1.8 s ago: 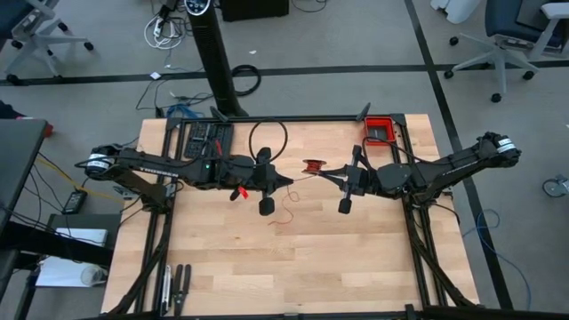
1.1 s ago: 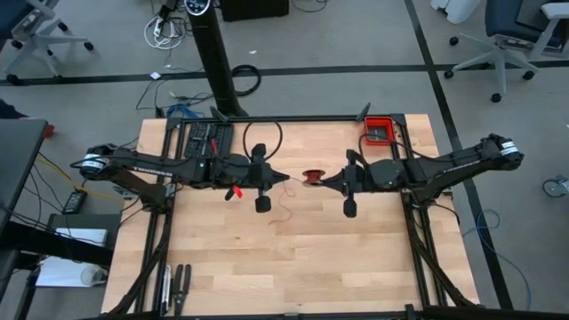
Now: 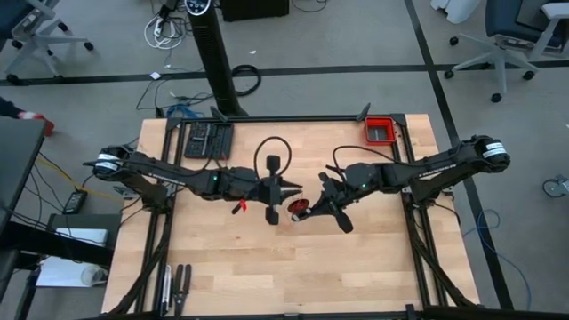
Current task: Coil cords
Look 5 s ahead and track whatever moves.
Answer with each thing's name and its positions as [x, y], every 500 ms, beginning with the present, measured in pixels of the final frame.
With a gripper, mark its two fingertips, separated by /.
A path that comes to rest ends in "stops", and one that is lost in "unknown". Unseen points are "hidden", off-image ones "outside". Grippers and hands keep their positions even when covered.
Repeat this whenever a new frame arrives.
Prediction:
red wire spool: [300, 210] [299, 215] [298, 217] [299, 209] [302, 193] [309, 184] [313, 182] [317, 180] [313, 190] [309, 198] [307, 209]
thin orange wire: [286, 204] [288, 206] [290, 210] [294, 217] [300, 217] [294, 211] [294, 201] [294, 191] stops
robot's left gripper: [302, 187]/[301, 190] [302, 186]/[302, 191] [307, 194]/[306, 197] [309, 199]/[309, 202] [309, 199]/[309, 203] [309, 199]/[308, 199] [306, 201]/[306, 201] [293, 190]/[293, 190] [296, 184]/[296, 184] [299, 178]/[300, 182] [304, 181]/[305, 185]
robot's right gripper: [308, 214]/[308, 214] [311, 220]/[311, 220] [310, 225]/[310, 225] [306, 214]/[306, 214] [308, 197]/[308, 197] [312, 191]/[312, 191] [316, 179]/[316, 178] [324, 186]/[324, 186] [323, 197]/[323, 197] [317, 206]/[317, 206] [317, 211]/[317, 211]

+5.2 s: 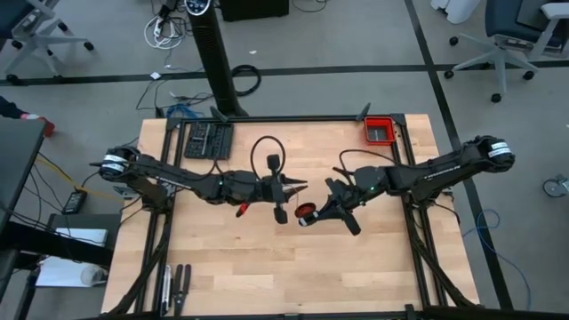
red wire spool: [307, 214] [309, 224] [311, 233] [313, 235] [314, 229] [315, 224] [315, 225] [315, 225] [313, 224] [313, 222] [313, 215]
thin orange wire: [295, 196] [299, 199] [303, 202] [307, 201] [311, 199] [312, 200] [308, 200] [309, 197] [317, 201] [319, 229] [318, 230]
robot's left gripper: [307, 181]/[307, 185] [309, 176]/[310, 180] [309, 175]/[310, 179] [309, 176]/[310, 179] [309, 182]/[309, 182] [308, 188]/[308, 189] [303, 188]/[304, 193] [300, 185]/[300, 190] [293, 185]/[293, 190] [302, 195]/[302, 198] [311, 200]/[311, 204]
robot's right gripper: [316, 218]/[316, 218] [314, 229]/[314, 229] [320, 236]/[320, 236] [325, 239]/[325, 238] [324, 232]/[324, 232] [324, 226]/[324, 226] [325, 227]/[325, 226] [325, 227]/[325, 227] [324, 226]/[323, 226] [323, 226]/[323, 226] [321, 217]/[321, 217]

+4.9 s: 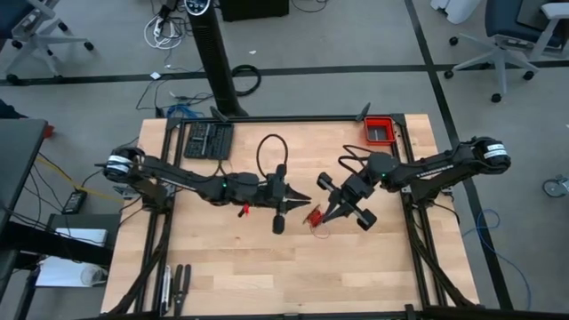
red wire spool: [315, 218] [308, 203] [309, 201] [311, 199] [310, 197] [310, 195] [309, 194] [309, 193] [309, 193] [309, 190] [309, 183]
thin orange wire: [321, 232] [305, 224] [303, 224] [301, 225] [298, 214] [295, 203] [295, 199] [297, 200] [298, 200] [299, 197] [302, 193]
robot's left gripper: [310, 200]/[310, 203] [318, 201]/[318, 209] [318, 202]/[318, 203] [306, 208]/[306, 208] [296, 205]/[296, 205] [294, 183]/[295, 188] [297, 188]/[298, 192] [299, 189]/[300, 193] [299, 186]/[300, 191] [301, 187]/[301, 188] [302, 181]/[302, 181]
robot's right gripper: [323, 221]/[323, 221] [316, 206]/[316, 206] [315, 207]/[315, 207] [319, 203]/[319, 203] [317, 200]/[317, 200] [316, 199]/[316, 199] [319, 202]/[319, 202] [319, 198]/[319, 198] [317, 198]/[317, 198] [315, 199]/[314, 196] [326, 184]/[327, 179]

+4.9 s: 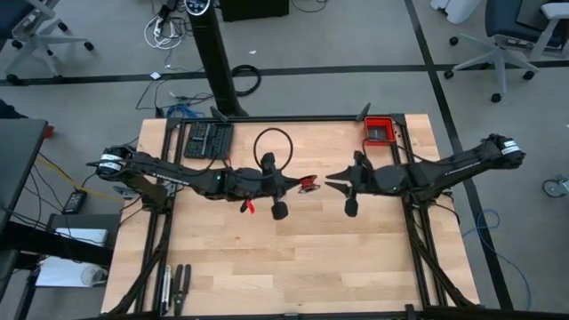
red wire spool: [309, 184] [311, 178] [311, 173] [311, 167] [310, 160] [308, 164] [308, 174] [308, 183] [309, 189] [313, 185] [316, 183]
thin orange wire: [302, 193] [302, 193] [303, 193] [305, 190] [309, 186] [309, 190] [322, 188] [326, 198] [327, 207] [328, 200] [330, 198]
robot's left gripper: [300, 182]/[300, 182] [305, 177]/[305, 177] [306, 176]/[306, 176] [302, 159]/[302, 159] [303, 161]/[303, 161] [301, 165]/[301, 165] [298, 173]/[298, 173] [301, 186]/[301, 186] [300, 186]/[300, 186] [305, 182]/[305, 182] [307, 180]/[307, 180]
robot's right gripper: [326, 183]/[327, 178] [315, 183]/[317, 179] [310, 181]/[311, 179] [307, 176]/[307, 176] [298, 179]/[298, 179] [300, 176]/[300, 176] [316, 171]/[316, 171] [327, 179]/[327, 179] [330, 183]/[331, 176] [332, 199]/[334, 193] [327, 202]/[329, 197]

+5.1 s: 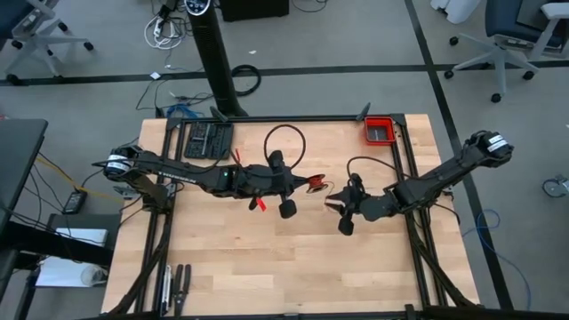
red wire spool: [317, 183] [317, 183] [317, 183] [319, 183] [323, 182] [325, 184] [325, 187] stops
thin orange wire: [331, 198] [331, 198] [331, 198] [330, 199] [328, 201] [329, 206] [331, 210] [334, 215] stops
robot's left gripper: [308, 180]/[308, 180] [306, 181]/[306, 181] [308, 180]/[308, 180] [308, 180]/[308, 180] [316, 179]/[316, 179] [322, 183]/[322, 183] [317, 185]/[317, 185] stops
robot's right gripper: [326, 203]/[327, 197] [331, 200]/[332, 196] [329, 202]/[330, 198] [326, 203]/[326, 200] [319, 197]/[319, 197] [319, 200]/[319, 197] [334, 203]/[335, 196] [337, 194]/[338, 187] [338, 195]/[339, 188] [341, 196]/[341, 189] [336, 200]/[335, 193]

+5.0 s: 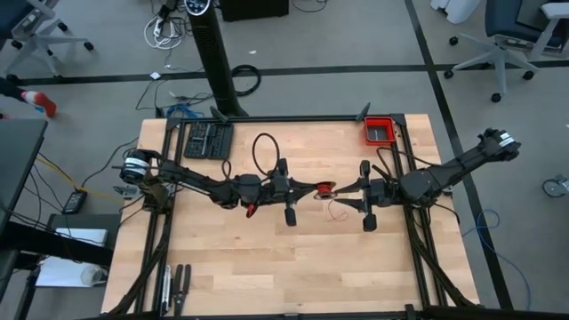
red wire spool: [325, 190] [324, 187] [327, 180] [321, 176] [315, 173] [321, 172] [321, 177] [311, 193] [311, 201] [312, 205] [306, 217]
thin orange wire: [336, 213] [329, 208] [331, 208] [324, 204] [317, 199] [306, 195] [299, 192] [294, 197] [297, 193] [301, 194] [301, 197]
robot's left gripper: [317, 187]/[317, 187] [316, 184]/[316, 184] [314, 183]/[316, 194] [315, 185]/[317, 195] [313, 180]/[316, 189] [312, 186]/[312, 186] [298, 180]/[298, 180] [298, 186]/[298, 186] [305, 184]/[306, 190] [310, 183]/[311, 192] [311, 174]/[313, 183]
robot's right gripper: [336, 200]/[335, 193] [328, 190]/[328, 189] [333, 185]/[333, 185] [333, 176]/[333, 176] [321, 180]/[321, 180] [324, 179]/[324, 179] [328, 180]/[328, 180] [318, 195]/[318, 195] [319, 202]/[319, 202] [320, 206]/[320, 206] [313, 218]/[313, 218]

